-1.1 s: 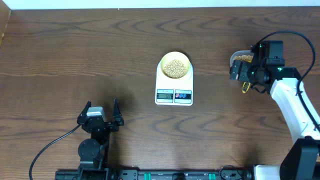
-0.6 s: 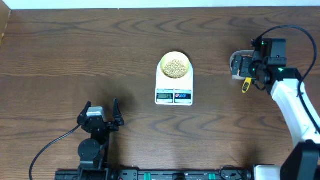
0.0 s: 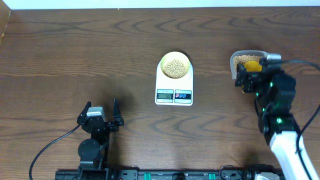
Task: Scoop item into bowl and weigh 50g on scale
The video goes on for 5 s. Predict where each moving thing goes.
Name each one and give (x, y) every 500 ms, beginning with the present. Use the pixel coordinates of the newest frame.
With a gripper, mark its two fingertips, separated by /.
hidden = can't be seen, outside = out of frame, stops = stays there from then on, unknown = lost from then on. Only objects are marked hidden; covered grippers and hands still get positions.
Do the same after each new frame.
robot's right gripper: (238, 65)/(265, 65) (240, 76)/(268, 76) (241, 83)/(269, 82) (241, 88)/(269, 87) (241, 92)/(270, 90) (242, 95)/(271, 94) (242, 98)/(271, 97) (239, 101)/(268, 99) stops

